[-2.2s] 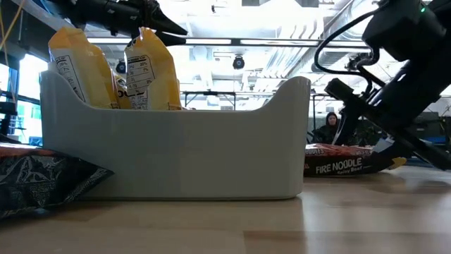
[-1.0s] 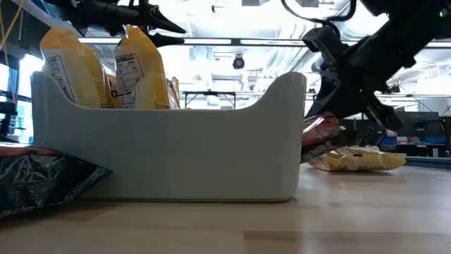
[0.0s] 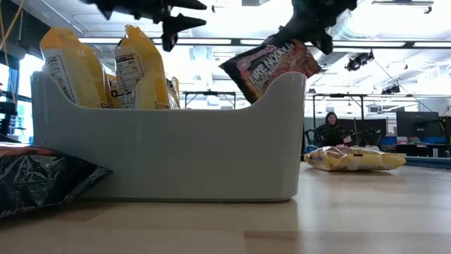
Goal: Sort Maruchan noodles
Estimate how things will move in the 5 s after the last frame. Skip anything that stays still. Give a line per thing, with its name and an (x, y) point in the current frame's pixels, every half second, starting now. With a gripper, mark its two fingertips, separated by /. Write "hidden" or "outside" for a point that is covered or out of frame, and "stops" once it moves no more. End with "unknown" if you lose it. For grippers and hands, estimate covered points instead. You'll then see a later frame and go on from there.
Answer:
black Fire Noodle packet: (271, 71) (262, 65) (253, 58) (249, 52) (250, 45) (245, 50) (227, 83) (225, 102) (224, 115) hidden hidden
robot's left gripper: (206, 23)/(206, 10) (228, 15)/outside (244, 36)/(249, 19) (244, 39)/(248, 23) (246, 43)/(249, 31) (239, 49)/(241, 45) (225, 82)/(228, 80) (217, 100)/(221, 98) (222, 109)/(226, 108) (224, 122)/(227, 122) (224, 126)/(228, 126)
robot's right gripper: (277, 47)/(277, 47) (266, 41)/(266, 41) (261, 35)/(261, 35) (258, 27)/(258, 27) (256, 25)/(256, 25) (265, 15)/(269, 24) (306, 41)/(306, 41) (307, 39)/(307, 39) stops

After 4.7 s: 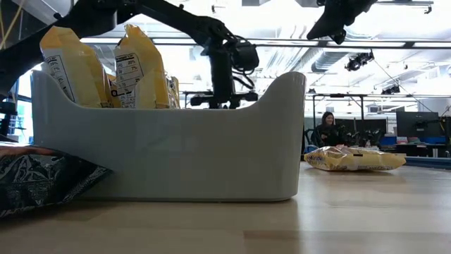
robot's left gripper: (225, 126)/(229, 126) (223, 125)/(227, 125) (224, 128)/(232, 128) (222, 114)/(234, 114) (239, 77)/(243, 76) (266, 79)/(266, 79) (255, 60)/(255, 60) (167, 48)/(167, 48) (83, 79)/(83, 79) (56, 134)/(62, 130) (25, 158)/(50, 147)
robot's right gripper: (308, 38)/(308, 38) (308, 38)/(308, 38) (308, 38)/(308, 38) (308, 38)/(308, 38) (301, 28)/(301, 28) (295, 22)/(295, 22) (279, 25)/(279, 25) (282, 36)/(282, 36) (282, 39)/(282, 39) stops

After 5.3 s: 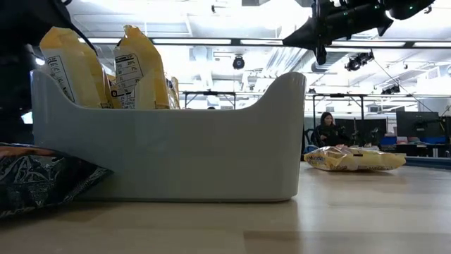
red noodle packet: hidden hidden hidden hidden (125, 45) (156, 58) (181, 82) (188, 107) (193, 123) (194, 125) (196, 130)
robot's left gripper: (38, 166)/(64, 155) (60, 163)/(62, 162) (57, 132)/(57, 132) (83, 93)/(83, 92) (111, 48)/(111, 48) (167, 26)/(167, 26) (214, 45)/(214, 45) (218, 43)/(222, 38) (214, 90)/(221, 85) (207, 109)/(207, 112) (204, 113)/(204, 113)
robot's right gripper: (283, 43)/(283, 43) (283, 43)/(283, 43) (283, 43)/(283, 43) (283, 43)/(283, 43) (283, 43)/(283, 43) (283, 42)/(283, 42) (283, 40)/(283, 40) (283, 55)/(283, 57) (284, 53)/(283, 61) stops

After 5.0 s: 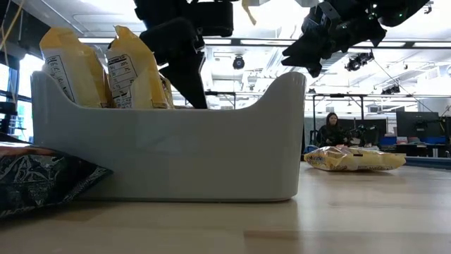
red noodle packet: (196, 130) (206, 109) (217, 76) (216, 59) (212, 34) (214, 20) (227, 14) (240, 25) (232, 30) (229, 28) (227, 26)
robot's left gripper: (204, 113)/(204, 113) (205, 80)/(205, 80) (217, 52)/(217, 52) (217, 31)/(217, 31) (216, 3)/(216, 3) outside outside outside (211, 11)/outside (209, 12)/outside (222, 18)/(229, 1)
robot's right gripper: (283, 55)/(282, 63) (283, 55)/(282, 62) (280, 59)/(273, 69) (250, 72)/(241, 83) (234, 47)/(231, 58) (227, 22)/(223, 36) (231, 23)/(229, 29) (250, 32)/(248, 37) (242, 34)/(240, 38) (242, 33)/(240, 38) (238, 29)/(237, 34)

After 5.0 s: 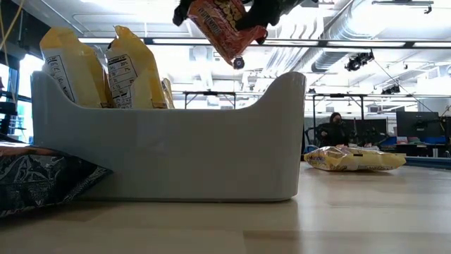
red noodle packet: (227, 26) (225, 19) (209, 5) (220, 0) hidden hidden hidden hidden hidden hidden hidden
robot's left gripper: (222, 18)/(229, 1) (224, 14)/(227, 8) (209, 1)/outside outside outside outside outside outside outside outside outside
robot's right gripper: (238, 29)/(237, 34) (237, 22)/(235, 30) outside/(261, 5) outside/(250, 9) outside outside outside outside outside outside outside

